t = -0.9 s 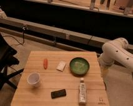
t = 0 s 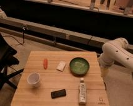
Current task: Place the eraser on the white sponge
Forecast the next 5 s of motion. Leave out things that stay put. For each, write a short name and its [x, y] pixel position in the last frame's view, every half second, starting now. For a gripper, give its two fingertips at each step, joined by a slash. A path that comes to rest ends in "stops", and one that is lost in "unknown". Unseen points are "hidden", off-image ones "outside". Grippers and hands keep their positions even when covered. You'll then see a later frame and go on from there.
robot's right gripper: [102, 76]/[98, 61] [102, 76]/[98, 61] [102, 76]/[98, 61] [99, 76]/[95, 62] [98, 77]/[95, 62] [97, 77]/[93, 62] [96, 77]/[92, 62] [95, 77]/[91, 62] [94, 77]/[91, 62] [93, 77]/[90, 62] [92, 77]/[89, 62]

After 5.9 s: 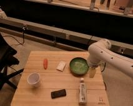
robot's right gripper: [90, 77]/[87, 62] [89, 77]/[86, 62] [86, 79]/[82, 64] [82, 84]/[76, 70] [79, 89]/[71, 74] [76, 91]/[68, 77] [72, 94]/[64, 80] [72, 95]/[63, 81] [71, 96]/[62, 82] [68, 96]/[60, 83] [67, 97]/[59, 83]

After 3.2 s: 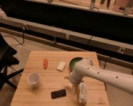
robot's right gripper: [73, 93]/[65, 79] [71, 95]/[63, 81] [69, 96]/[61, 82] [68, 96]/[60, 83] [67, 97]/[60, 83] [67, 96]/[59, 83] [66, 96]/[59, 83] [65, 93]/[60, 84] [64, 91]/[61, 85] [63, 89]/[62, 87] [63, 89]/[62, 87]

